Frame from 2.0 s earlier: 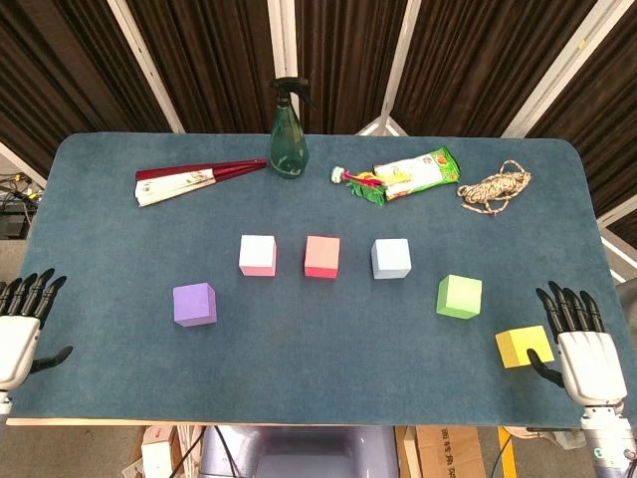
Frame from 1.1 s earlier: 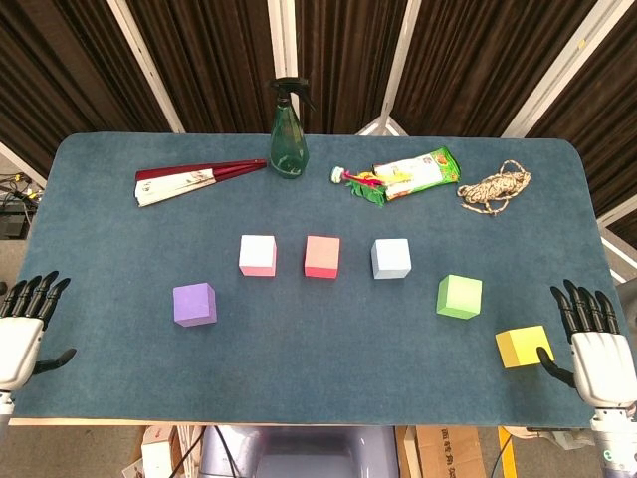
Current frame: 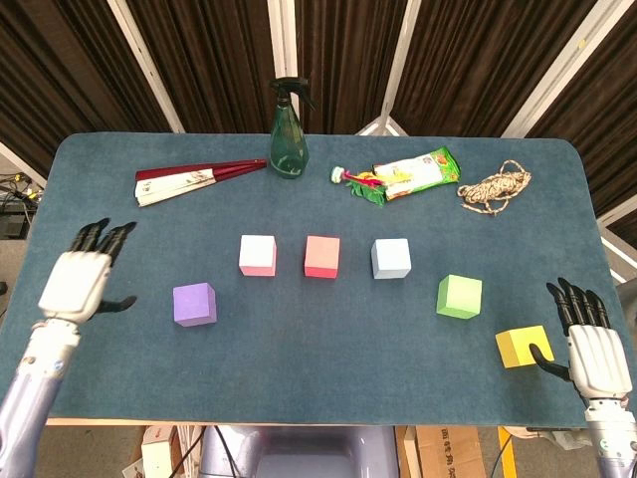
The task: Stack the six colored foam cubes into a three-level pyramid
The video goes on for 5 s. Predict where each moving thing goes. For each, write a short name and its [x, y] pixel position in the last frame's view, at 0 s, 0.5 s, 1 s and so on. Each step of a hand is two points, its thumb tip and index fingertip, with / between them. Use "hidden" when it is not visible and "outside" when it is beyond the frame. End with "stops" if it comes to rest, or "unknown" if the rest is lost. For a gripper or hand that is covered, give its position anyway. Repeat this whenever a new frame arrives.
pink foam cube: [258, 255] [258, 255] [258, 255] [258, 255] [260, 254] [274, 252] [286, 255] stops
left robot hand: [135, 298]/[135, 223] [218, 272]/[234, 203] [240, 272]/[257, 207] [252, 275]/[270, 214] [260, 272]/[275, 214] [274, 268]/[287, 211] [288, 271]/[300, 213] [293, 271]/[305, 214] [293, 272]/[306, 215] [291, 277]/[306, 217] [283, 276]/[298, 214]

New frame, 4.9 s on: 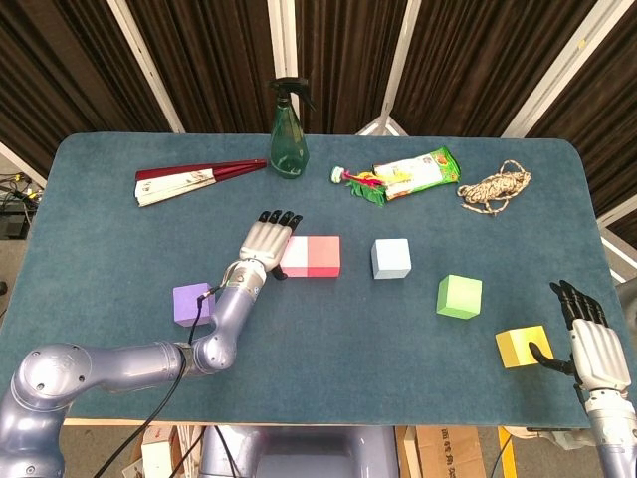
light blue foam cube: [391, 259] [391, 259] [391, 259] [391, 259] [391, 259] [391, 259] [392, 260] [391, 260] [374, 260] [370, 257] [367, 254]
left robot hand: [286, 277]/[301, 216] [273, 271]/[287, 204] [187, 293]/[188, 222] [135, 305]/[127, 230] [134, 303]/[123, 227] [132, 300]/[119, 225] [131, 300]/[117, 224] [130, 299]/[116, 223] stops
right robot hand: [530, 344]/[550, 284] [532, 345]/[551, 284] [522, 338]/[538, 277] [479, 318]/[486, 257] [408, 291]/[399, 231] [388, 282]/[376, 226] [396, 278]/[388, 225] [395, 274]/[389, 221] [379, 273]/[373, 220] [375, 269]/[374, 217] [372, 266]/[378, 214]

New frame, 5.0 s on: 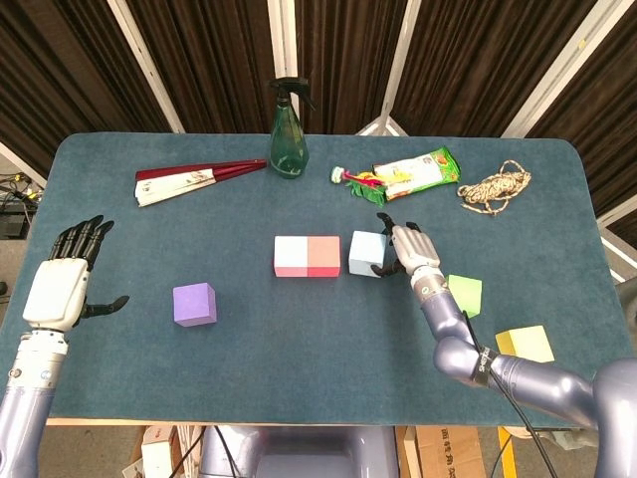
light blue foam cube: [367, 254] [362, 255] [359, 258] [357, 255] [356, 256] [354, 260] stops
right robot hand: [372, 266]/[378, 214] [368, 267]/[371, 214] [365, 271]/[366, 218] [362, 269]/[366, 215] [362, 270]/[364, 216] [360, 274]/[361, 220] [360, 274]/[361, 221] [360, 275]/[361, 223] [363, 279]/[363, 227] [378, 281]/[379, 226] [388, 296]/[386, 240]

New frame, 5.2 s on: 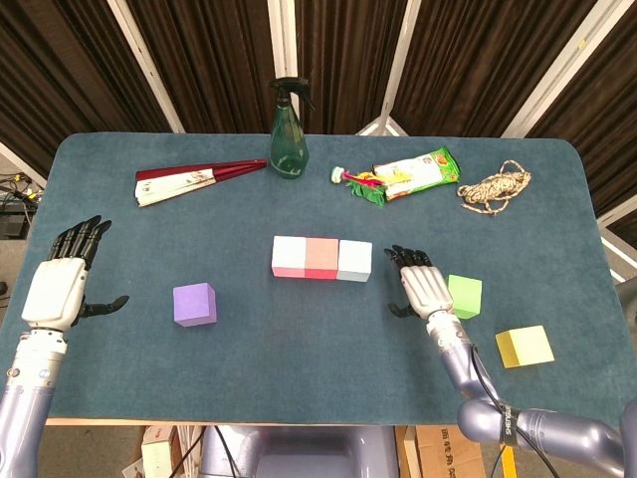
green foam cube: [460, 297] [460, 297] [460, 297] [460, 297] [460, 297] [460, 297] [460, 297] [458, 296] [445, 290] [406, 265] [363, 253]
right robot hand: [390, 305]/[385, 250] [386, 308]/[379, 255] [380, 308]/[374, 257] [376, 307]/[370, 256] [384, 304]/[377, 252] [411, 306]/[405, 252] [440, 314]/[437, 259] [450, 312]/[451, 258] [440, 305]/[441, 251] [404, 282]/[400, 225] [361, 271]/[352, 214]

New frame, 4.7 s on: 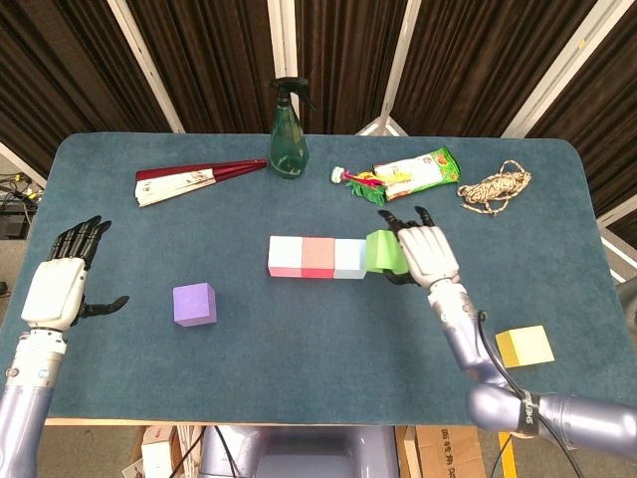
green foam cube: [387, 252] [347, 254] [342, 251] stops
right robot hand: [385, 271]/[379, 211] [344, 272]/[333, 215] [335, 268]/[328, 212] [332, 262]/[326, 206] [334, 262]/[326, 207] [334, 262]/[324, 207] [333, 263]/[322, 208] [333, 263]/[322, 208] [333, 263]/[322, 208] [334, 262]/[324, 210] [335, 268]/[323, 216]

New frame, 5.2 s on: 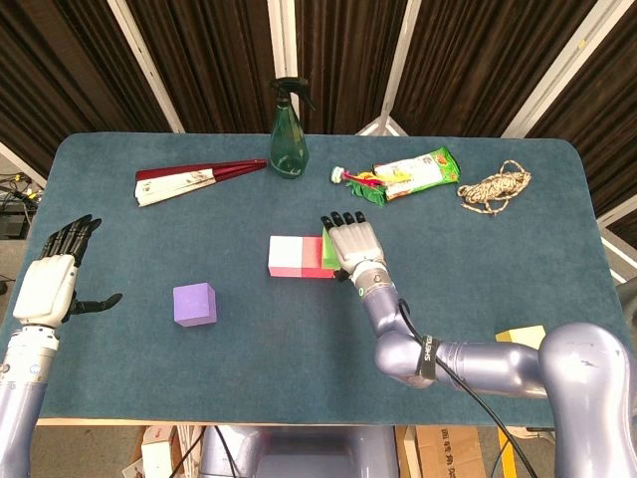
purple foam cube: [195, 305] [195, 305] [195, 305] [195, 305] [195, 305] [195, 305] [195, 305] [195, 306] [201, 298] [244, 255] [288, 236]
left robot hand: [121, 294]/[101, 219] [121, 295]/[101, 219] [121, 296]/[101, 220] [126, 305]/[110, 231] [142, 319]/[134, 249] [171, 329]/[171, 262] [185, 330]/[187, 265] [189, 325]/[190, 264] [195, 317]/[196, 253] [234, 276]/[243, 206] [278, 255]/[294, 188]
right robot hand: [335, 273]/[322, 218] [333, 279]/[317, 222] [374, 264]/[363, 201] [454, 282]/[461, 222] [483, 292]/[498, 232] [479, 295]/[493, 235] [477, 297]/[491, 237] [474, 299]/[487, 240] [476, 298]/[489, 239] [477, 295]/[492, 236] [477, 294]/[495, 235]

